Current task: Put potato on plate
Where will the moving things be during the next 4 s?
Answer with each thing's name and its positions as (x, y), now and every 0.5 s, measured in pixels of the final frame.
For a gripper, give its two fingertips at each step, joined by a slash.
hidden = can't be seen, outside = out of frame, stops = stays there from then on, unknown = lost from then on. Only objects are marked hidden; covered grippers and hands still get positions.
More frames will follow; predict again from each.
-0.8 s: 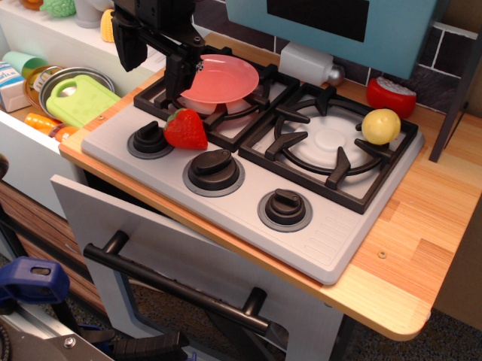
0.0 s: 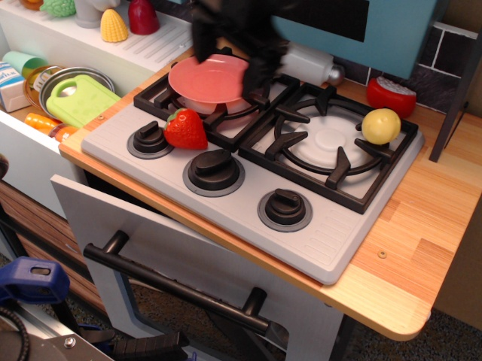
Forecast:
yellow toy potato: (381, 126) (381, 126) (381, 126) hidden (380, 126) (379, 125) (386, 124) (387, 102) (345, 63)
black robot gripper: (201, 62)/(249, 93) (276, 85)/(327, 115) (352, 108)/(405, 136) (329, 149)/(381, 179) (325, 122)/(377, 151) (347, 113)/(395, 139) (361, 130)/(400, 149) (359, 106)/(398, 127) (319, 66)/(357, 87)

